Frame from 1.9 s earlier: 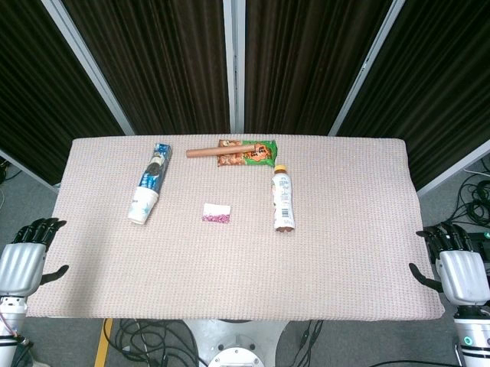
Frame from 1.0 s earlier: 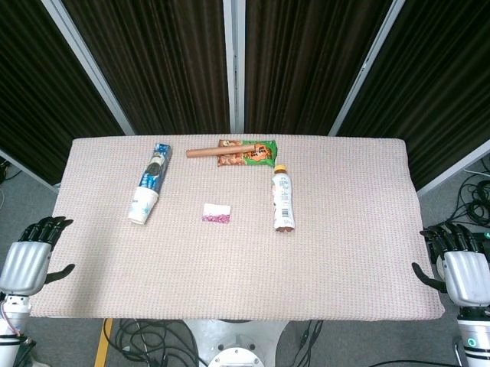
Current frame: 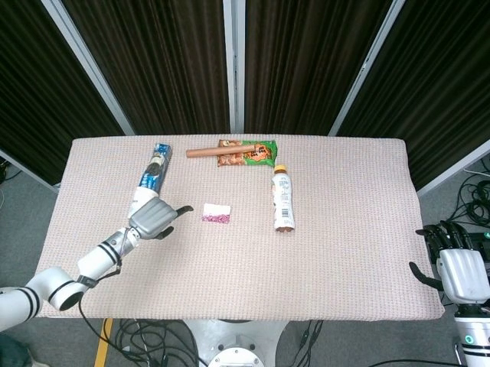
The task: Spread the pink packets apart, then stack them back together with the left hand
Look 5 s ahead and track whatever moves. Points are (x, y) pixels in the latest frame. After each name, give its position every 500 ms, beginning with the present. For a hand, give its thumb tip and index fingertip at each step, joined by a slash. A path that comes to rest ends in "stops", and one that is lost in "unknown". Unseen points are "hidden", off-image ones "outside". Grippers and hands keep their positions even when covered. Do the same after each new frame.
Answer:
pink patterned packet: (217, 213) (217, 213) (217, 213) (215, 219) (215, 233) (214, 236) (214, 236) (216, 245) (216, 249) stops
pink patterned packet: (217, 213) (217, 213) (217, 213) (216, 218) (215, 225) (215, 226) (215, 226) (215, 226) (215, 226) (212, 226) (194, 223)
left robot hand: (173, 228)/(192, 209) (192, 225)/(210, 206) (199, 223)/(217, 209) (199, 229)/(216, 213) (196, 242)/(216, 229) (197, 247)/(216, 231) (196, 246)/(216, 232) (198, 255)/(218, 238) (201, 250)/(221, 229) (202, 245)/(222, 225) (183, 240)/(201, 220)
right robot hand: (410, 263)/(416, 232) (410, 261)/(416, 231) (415, 261)/(421, 230) (415, 261)/(421, 230) (417, 263)/(423, 231) stops

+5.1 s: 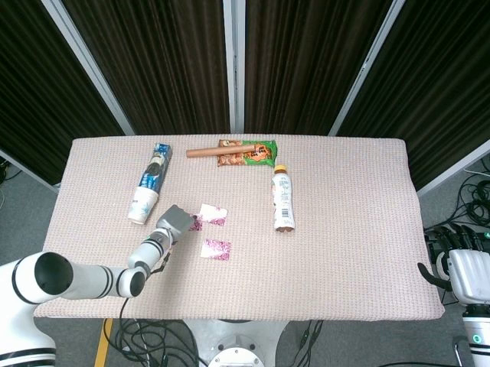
pink patterned packet: (189, 222) (189, 222) (185, 222) (179, 222) stops
pink patterned packet: (213, 215) (213, 215) (213, 215) (213, 215) (213, 215) (213, 215) (213, 215) (212, 219) (210, 231) (210, 244) (214, 248)
left robot hand: (178, 239)/(196, 219) (178, 238)/(195, 217) (182, 242)/(199, 221) (190, 233)/(208, 209) (201, 226)/(217, 199) (207, 226)/(221, 200) (207, 226)/(222, 200) (206, 229)/(219, 206) (203, 240)/(214, 218) (203, 253)/(214, 231) (208, 257)/(218, 235)
right robot hand: (419, 264)/(425, 233) (420, 265)/(426, 233) (421, 265)/(427, 235) (422, 265)/(428, 234) (425, 264)/(431, 233) (429, 263)/(440, 231) (431, 264)/(449, 231) (430, 264)/(445, 232) (425, 265)/(433, 234) stops

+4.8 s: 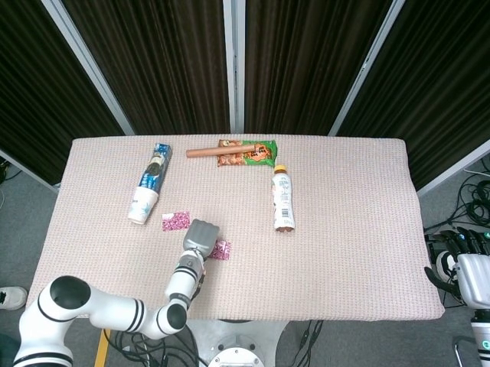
pink patterned packet: (176, 222) (176, 222) (176, 222) (176, 222) (176, 222) (176, 222) (176, 222) (177, 222) (181, 224) (199, 236) (215, 248)
left robot hand: (207, 257)/(217, 235) (211, 258)/(220, 236) (212, 258)/(222, 235) (212, 258)/(224, 233) (202, 247)/(213, 218) (182, 232)/(188, 199) (175, 233)/(180, 203) (175, 234)/(179, 205) (178, 235)/(183, 207) (193, 246)/(204, 218) (210, 257)/(222, 231)

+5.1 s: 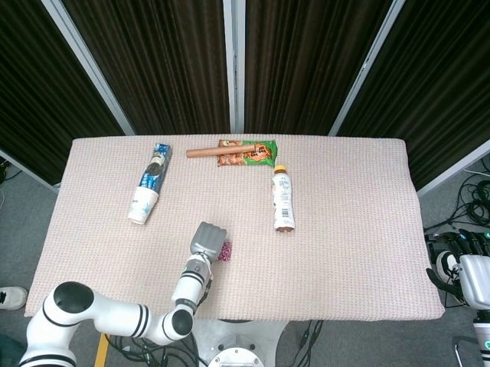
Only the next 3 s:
left robot hand: (213, 259)/(225, 234) (212, 257)/(224, 233) (213, 258)/(224, 234) (212, 258)/(224, 233) (212, 257)/(225, 229) (198, 229)/(209, 192) (124, 227)/(128, 189)
right robot hand: (427, 269)/(435, 237) (429, 269)/(438, 237) (430, 269)/(439, 237) (430, 269)/(439, 237) (430, 269)/(440, 237) (429, 268)/(436, 236) (419, 267)/(425, 232)

